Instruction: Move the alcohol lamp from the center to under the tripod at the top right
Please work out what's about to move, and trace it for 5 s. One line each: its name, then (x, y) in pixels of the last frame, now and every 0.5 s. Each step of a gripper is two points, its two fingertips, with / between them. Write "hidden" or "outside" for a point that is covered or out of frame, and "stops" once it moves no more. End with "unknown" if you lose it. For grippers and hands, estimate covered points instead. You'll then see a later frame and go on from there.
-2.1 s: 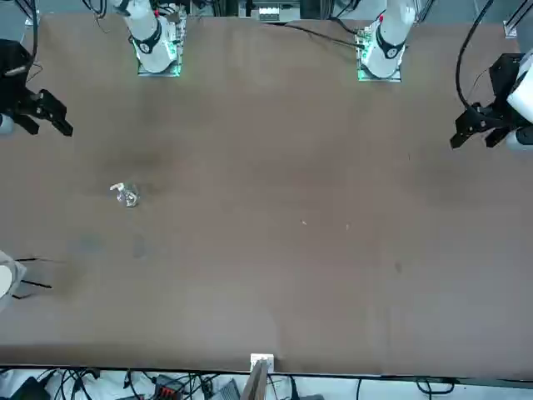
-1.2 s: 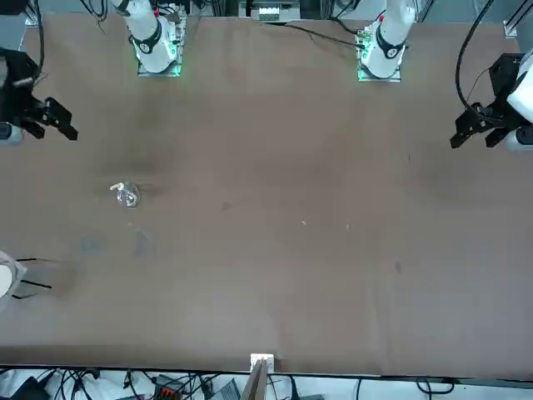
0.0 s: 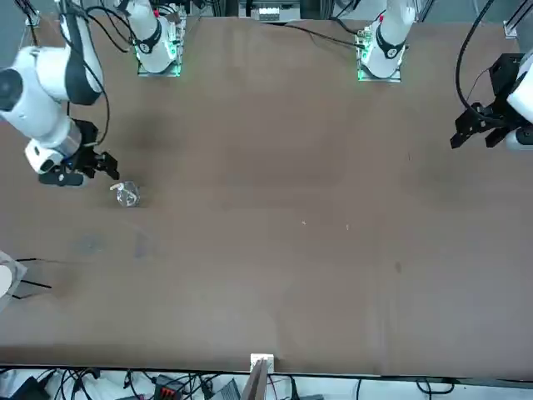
glass alcohol lamp: (127, 195) (127, 195) (127, 195) (127, 195) (127, 195) (127, 195) (127, 196) (122, 199) (102, 208) (72, 221) (51, 235)
left gripper: (117, 178)/(92, 177) (122, 188)/(100, 186) (127, 191)/(105, 188) (128, 191)/(107, 189) (130, 192)/(109, 189) (129, 192)/(111, 190) (129, 193)/(114, 191) (124, 196)/(113, 194) (104, 204)/(93, 202) (72, 218)/(65, 217) (49, 234)/(42, 236)

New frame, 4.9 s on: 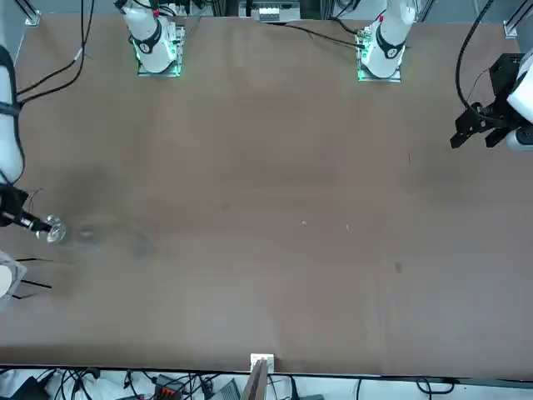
glass alcohol lamp: (52, 230) (47, 250) (51, 254) stops
left gripper: (50, 229)/(43, 231) (46, 250)/(39, 252) (47, 254)/(41, 257) (49, 256)/(41, 259) (48, 258)/(37, 262) (61, 237)/(48, 242) (86, 227)/(76, 233) (87, 231)/(77, 237) (87, 234)/(77, 240) (81, 237)/(70, 242) (77, 243)/(66, 248)

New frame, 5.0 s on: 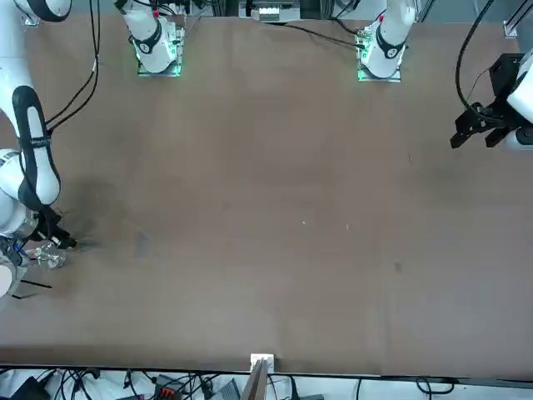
glass alcohol lamp: (52, 255) (47, 260) (41, 267) (35, 274) (32, 278) stops
left gripper: (77, 243)/(66, 248) (68, 252)/(57, 257) (62, 261)/(50, 266) (57, 271)/(45, 275) (54, 275)/(42, 278) (52, 277)/(41, 280) (52, 278)/(40, 281) (52, 278)/(40, 281) (57, 270)/(46, 273) (69, 253)/(57, 258) (82, 234)/(70, 238)

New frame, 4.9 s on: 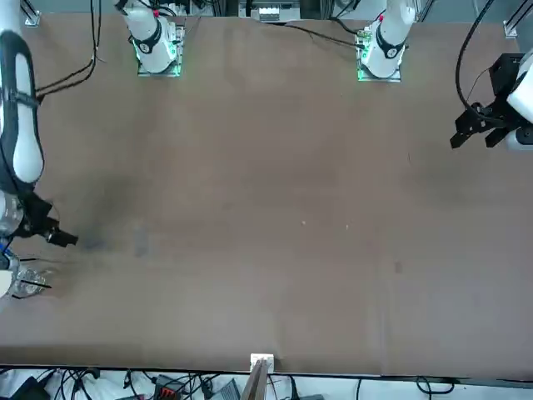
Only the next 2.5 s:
left gripper: (77, 241)/(66, 246) (96, 215)/(84, 215) (100, 189)/(77, 187) (94, 154)/(61, 154) (92, 125)/(59, 126) (89, 112)/(56, 113)

